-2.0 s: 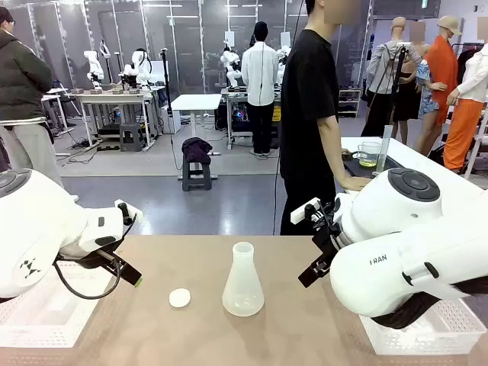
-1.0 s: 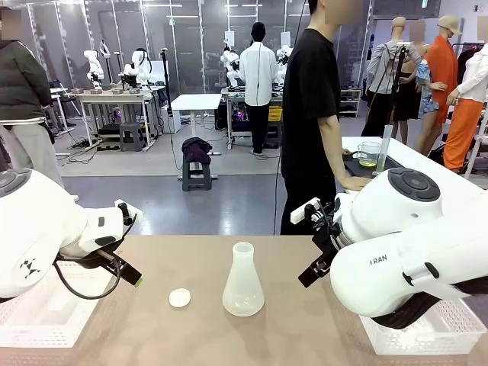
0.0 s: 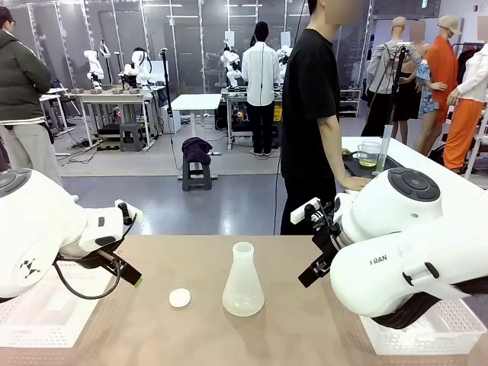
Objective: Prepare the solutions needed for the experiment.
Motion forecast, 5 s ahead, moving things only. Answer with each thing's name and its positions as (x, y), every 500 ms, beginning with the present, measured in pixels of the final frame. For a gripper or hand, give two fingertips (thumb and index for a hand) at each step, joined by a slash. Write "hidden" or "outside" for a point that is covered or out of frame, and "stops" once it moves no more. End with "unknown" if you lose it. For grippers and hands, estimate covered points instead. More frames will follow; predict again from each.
plastic graduated cylinder: (384, 151) (384, 151) (384, 151) (384, 151) (384, 151) (383, 150) (383, 149) (383, 149) (357, 147) (310, 148) (280, 149)
clear plastic beaker with handle: (369, 155) (369, 155) (369, 155) (369, 155) (369, 155) (370, 154) (371, 153) (371, 153) (371, 150) (351, 153) (321, 155)
hand on the left: (369, 180)/(378, 184) (369, 180)/(378, 184) (372, 173)/(381, 177) (378, 162)/(386, 165) (384, 151)/(390, 154) (383, 151)/(389, 155) (383, 150)/(388, 155) (382, 150)/(387, 156) (355, 149)/(358, 153) (308, 151)/(311, 156) (282, 152)/(281, 163)
hand on the right: (344, 153)/(351, 153) (344, 153)/(351, 153) (347, 151)/(353, 151) (351, 147)/(357, 147) (355, 143)/(361, 143) (356, 142)/(362, 143) (356, 142)/(362, 143) (357, 142)/(362, 143) (357, 140)/(364, 142) (344, 142)/(354, 143) (320, 142)/(330, 145)
robot's left gripper: (137, 283)/(113, 266) (137, 283)/(113, 266) (146, 269)/(119, 258) (133, 232)/(111, 240) (127, 223)/(108, 237) (126, 197)/(115, 227) (90, 138)/(107, 187) (102, 169)/(114, 217) stops
robot's right gripper: (330, 262)/(304, 282) (330, 262)/(304, 282) (310, 260)/(281, 272) (320, 238)/(291, 230) (320, 238)/(292, 224) (306, 233)/(283, 207) (281, 214)/(275, 170) (279, 213)/(279, 167) (279, 217)/(279, 170) (279, 217)/(279, 171) (320, 234)/(304, 201)

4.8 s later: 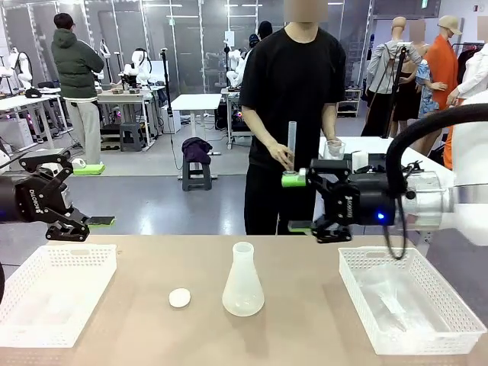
plastic graduated cylinder: (291, 149) (262, 149) (233, 161) (210, 173) (196, 183) (184, 193) (176, 199) (175, 201) (178, 202) (183, 201) (189, 197)
clear plastic beaker with handle: (334, 155) (303, 156) (279, 171) (261, 185) (256, 193) (251, 198) (249, 200) (251, 199) (255, 200) stops
hand on the left: (293, 152)/(293, 163) (265, 152)/(264, 163) (237, 163)/(234, 178) (217, 175)/(210, 191) (204, 187)/(197, 204) (192, 197)/(185, 216) (185, 203)/(179, 223) (184, 206)/(180, 225) (187, 207)/(183, 227) (192, 206)/(188, 226) (199, 202)/(194, 222)
hand on the right: (330, 142)/(340, 144) (306, 141)/(314, 146) (286, 153)/(292, 160) (271, 166)/(275, 173) (266, 172)/(271, 179) (260, 176)/(267, 183) (255, 177)/(263, 184) (255, 176)/(264, 183) (258, 177)/(267, 184) (261, 178)/(268, 184) (263, 179)/(270, 185)
robot's right gripper: (288, 224)/(283, 181) (364, 224)/(341, 207) (369, 219)/(345, 207) (378, 218)/(353, 211) (413, 207)/(401, 223) (401, 203)/(399, 222) (404, 203)/(402, 222) (387, 211)/(403, 232) (380, 224)/(399, 245) (375, 244)/(395, 264) (375, 262)/(395, 280)

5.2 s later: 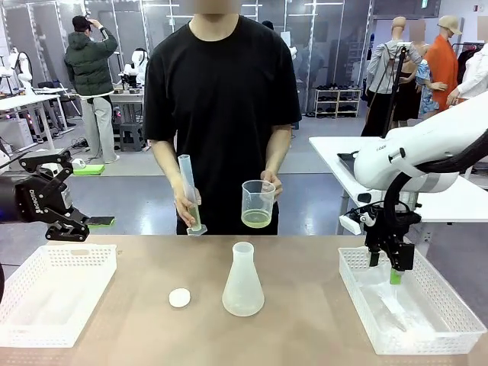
clear plastic funnel: (383, 289) (383, 289) (383, 289) (383, 288) (383, 288) (386, 271) (392, 236) (398, 201) (398, 189) (396, 185) (333, 161)
robot's right gripper: (374, 267)/(394, 283) (377, 268)/(397, 281) (376, 272)/(396, 284) (382, 279)/(394, 286) (387, 283)/(390, 284) (392, 281)/(393, 281) (392, 247)/(393, 248) (402, 201)/(403, 202) (407, 186)/(407, 188) (405, 187)/(406, 188) (344, 161)/(345, 162)

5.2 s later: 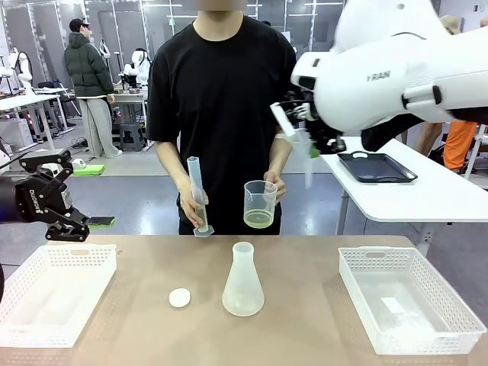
clear plastic funnel: (303, 149) (244, 158) (239, 175) (241, 183) (236, 190) (233, 201) (233, 210) (234, 218) (236, 225) (239, 234) (242, 239)
robot's right gripper: (307, 153)/(308, 154) (252, 161)/(253, 162) (251, 182)/(252, 184) (253, 188)/(254, 189) (249, 194)/(250, 195) (246, 207)/(247, 208) (244, 216)/(245, 218) (244, 224)/(245, 225) (244, 230)/(245, 232) (245, 230)/(251, 238) (245, 221)/(260, 238)

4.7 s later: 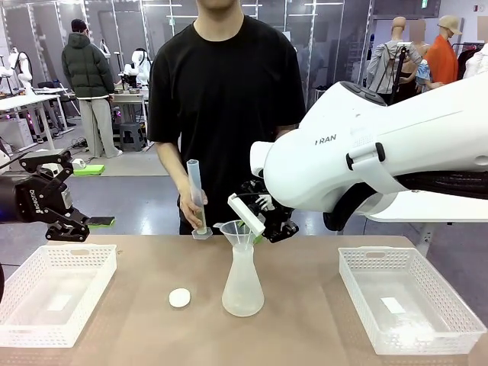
plastic graduated cylinder: (197, 201) (191, 203) (185, 197) (188, 200) (190, 202) (189, 202) (189, 201) (189, 201) (189, 197) (190, 194) (192, 190)
clear plastic beaker with handle: hidden (267, 200) (274, 195) (274, 196) (275, 197) (277, 201) (276, 202) (277, 202) (276, 200) (276, 198) (272, 196)
hand on the left: (207, 202)/(201, 223) (200, 203)/(194, 223) (191, 196)/(188, 208) (193, 195)/(184, 211) (195, 194)/(182, 212) (196, 194)/(181, 209) (197, 194)/(181, 207) (197, 192)/(180, 206) (198, 190)/(180, 203) (199, 187)/(181, 200) (201, 184)/(182, 195)
hand on the right: (270, 182)/(276, 189) (274, 176)/(281, 183) (281, 167)/(291, 172) (276, 166)/(286, 172) (270, 168)/(280, 174) (262, 174)/(273, 178) (255, 178)/(267, 180) (255, 178)/(266, 180) (253, 176)/(263, 178) (250, 174)/(260, 176) (245, 175)/(253, 175)
robot's right gripper: (243, 226)/(255, 240) (257, 217)/(272, 236) (331, 217)/(346, 238) (347, 223)/(361, 245) (345, 224)/(360, 245) (356, 224)/(368, 245) (389, 228)/(389, 247) (387, 228)/(385, 246) (365, 234)/(356, 230) (358, 187)/(355, 162) (356, 178)/(355, 152)

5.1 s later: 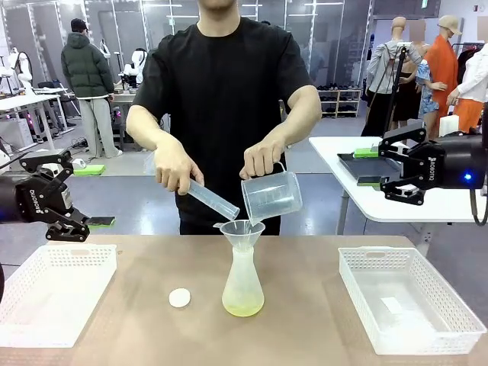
plastic graduated cylinder: (193, 189) (194, 184) (194, 185) (191, 193) (191, 185) (199, 191) (220, 188) (270, 188) (340, 208) (363, 236) (367, 243)
clear plastic beaker with handle: (271, 195) (266, 197) (266, 196) (278, 191) (278, 184) (287, 187) (308, 186) (345, 192) (390, 226) (402, 262) (401, 265)
hand on the left: (202, 184)/(182, 194) (205, 182)/(183, 189) (206, 183)/(184, 190) (199, 188)/(186, 202) (197, 186)/(199, 203) (204, 191)/(201, 208) (223, 187)/(224, 203) (270, 184)/(273, 197) (341, 200)/(341, 214) (354, 225)/(351, 242) (325, 217)/(320, 230)
hand on the right: (243, 175)/(251, 175) (240, 181)/(244, 180) (243, 179)/(247, 178) (263, 161)/(273, 167) (282, 157)/(292, 163) (282, 165)/(292, 165) (298, 167)/(308, 169) (334, 173)/(346, 176) (385, 200)/(400, 203) (393, 225)/(408, 227) (372, 211)/(385, 209)
robot's right gripper: (357, 180)/(356, 154) (360, 181)/(358, 155) (359, 181)/(357, 155) (359, 181)/(357, 155) (359, 181)/(357, 155) (360, 181)/(358, 155) (354, 182)/(351, 157) (318, 184)/(304, 167) (284, 192)/(266, 181) (274, 190)/(256, 180) (274, 190)/(256, 180)

